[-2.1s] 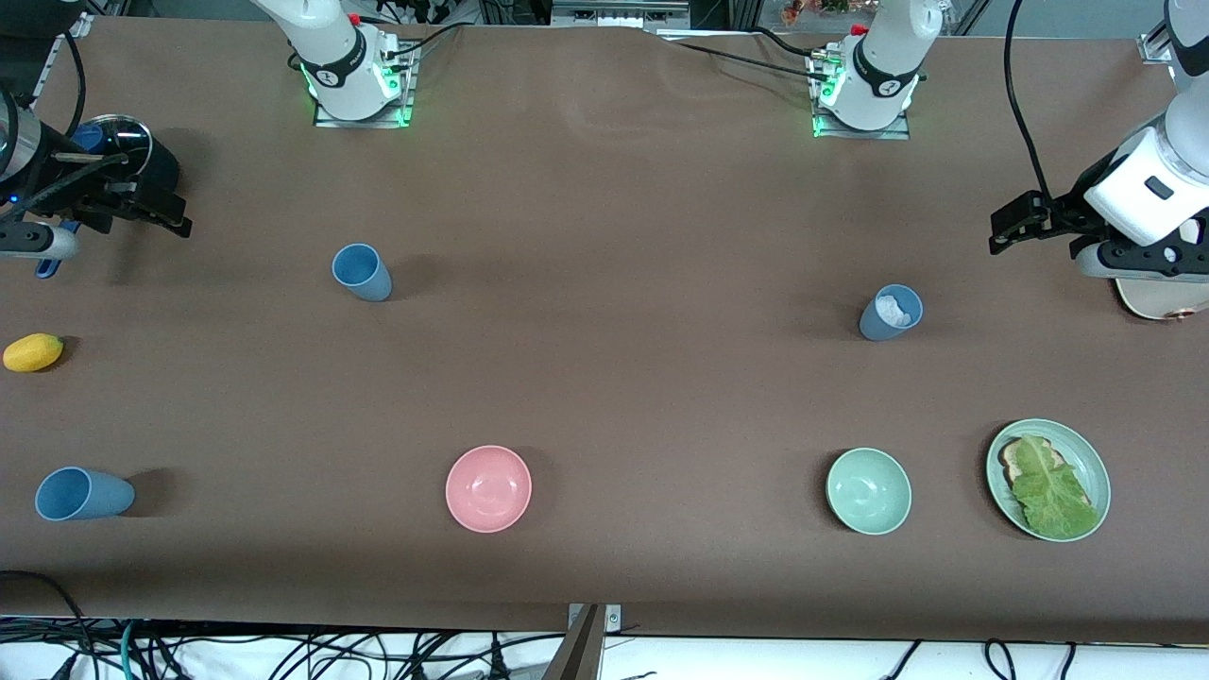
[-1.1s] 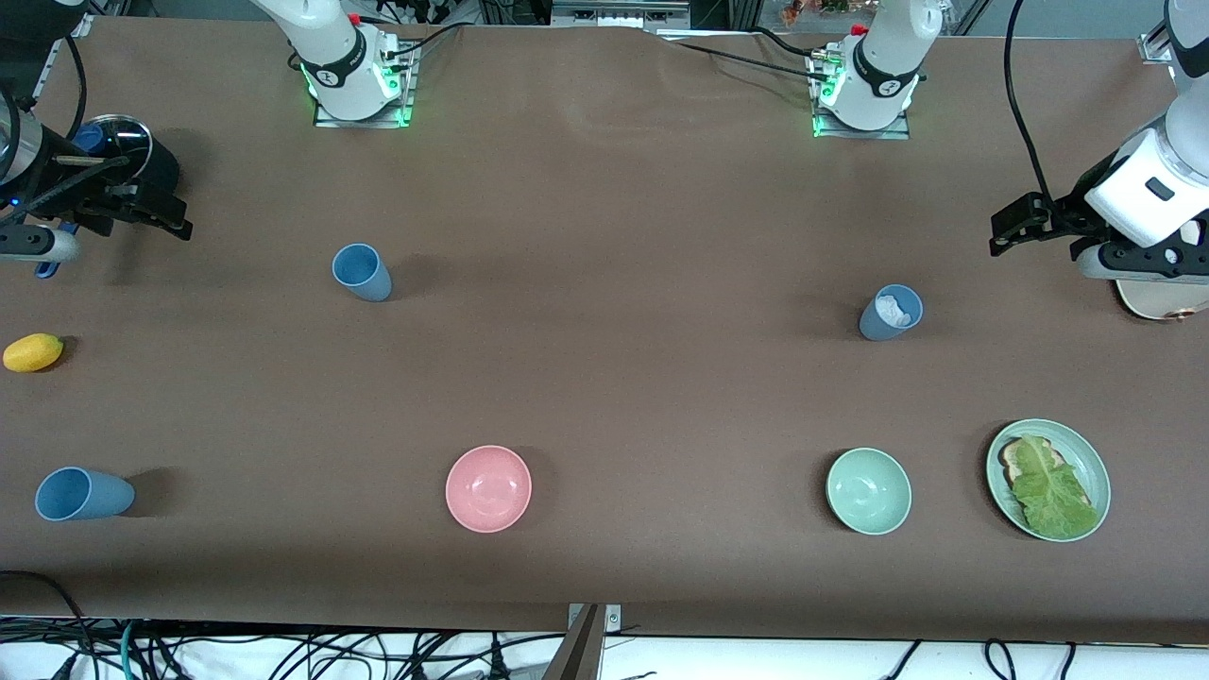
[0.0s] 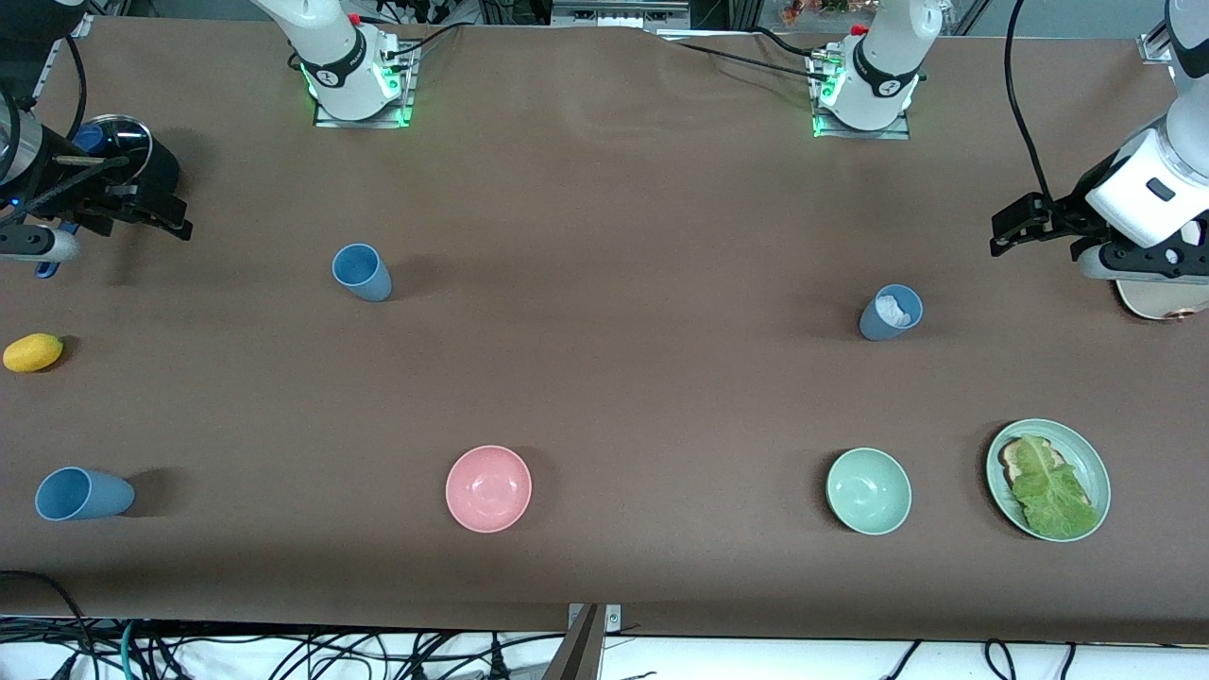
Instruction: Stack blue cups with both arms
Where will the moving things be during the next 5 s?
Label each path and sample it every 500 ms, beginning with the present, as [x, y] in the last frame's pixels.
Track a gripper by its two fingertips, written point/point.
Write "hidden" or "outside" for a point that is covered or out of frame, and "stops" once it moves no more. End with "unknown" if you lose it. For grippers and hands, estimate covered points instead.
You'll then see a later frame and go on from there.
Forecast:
blue cup with white paper inside: [890, 312] [890, 312] [890, 312] [890, 312] [890, 312] [889, 310] [874, 315] [787, 318] [693, 302] [656, 294] [652, 293]
robot's left gripper: [996, 248]/[1071, 252] [997, 245]/[1071, 248] [965, 254]/[1030, 258] [931, 306]/[988, 308] [896, 299]/[944, 302] [908, 304]/[918, 305] [911, 318]/[912, 318] [812, 320]/[814, 320] [697, 294]/[698, 293] [666, 290]/[674, 289] [669, 288]/[716, 279]

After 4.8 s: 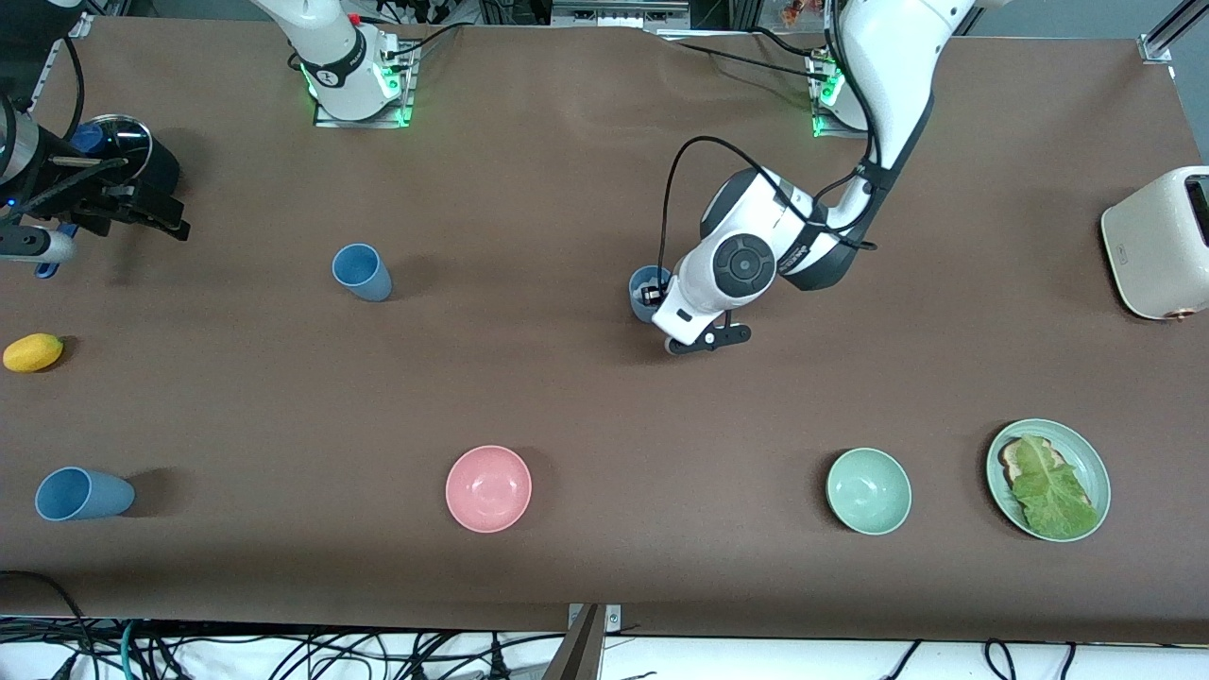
empty blue cup: [361, 272] [361, 272] [361, 272] [361, 272] [361, 272] [361, 272] [361, 272] [365, 270] [373, 280] [403, 287] [535, 276]
robot's left gripper: [657, 296]/[687, 291] [742, 286]/[802, 276] [881, 283]/[951, 284] [930, 273]/[1001, 269] [947, 243]/[1016, 239] stops
robot's right gripper: [111, 230]/[184, 234] [106, 230]/[179, 235] [156, 243]/[226, 244] [218, 280]/[282, 277] [276, 280]/[330, 276] [297, 266]/[345, 262] [312, 270]/[344, 267] [337, 268]/[344, 267] [335, 276]/[337, 276] [366, 291]/[368, 291] [509, 272]/[512, 272]

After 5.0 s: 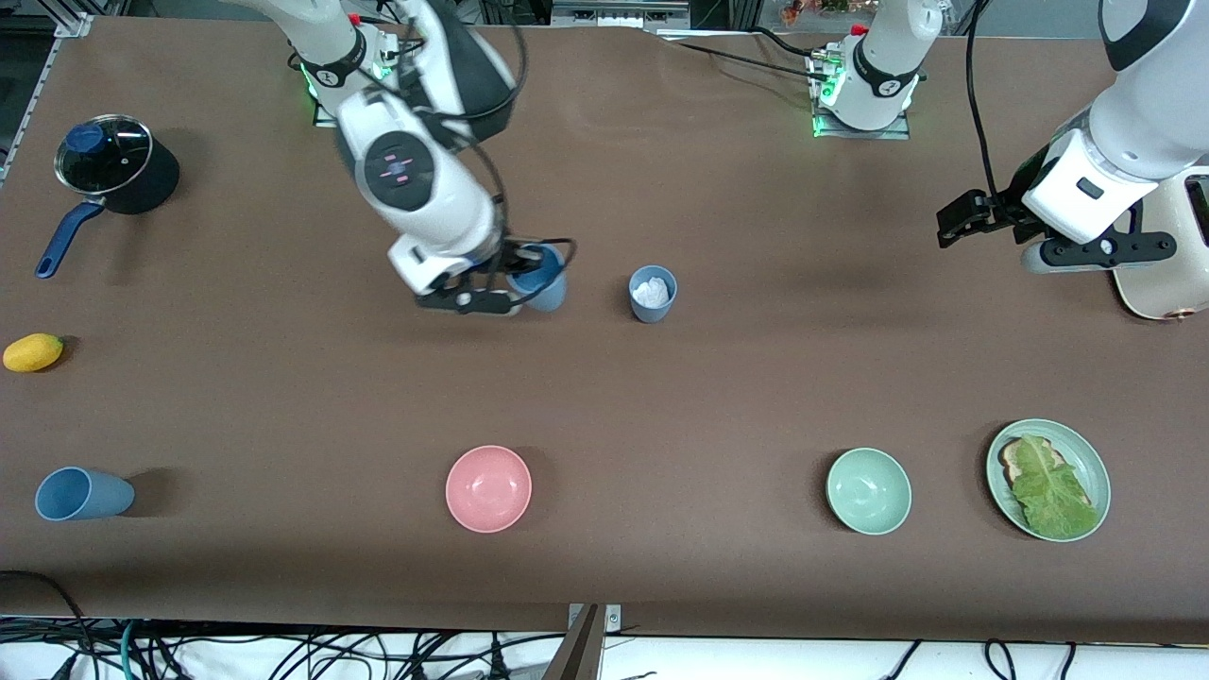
empty blue cup: [538, 276] [640, 238] [655, 241] [657, 249] [655, 258] [653, 266] [652, 275] stops
robot's right gripper: [513, 271]/[515, 271] [610, 231]/[612, 231] [635, 231]/[637, 231] [633, 241]/[635, 241] [635, 248]/[638, 249] [627, 258]/[630, 258] [618, 258]/[640, 264] [567, 282]/[623, 298] [347, 313]/[407, 317] [175, 250]/[240, 252] [136, 218]/[204, 222]

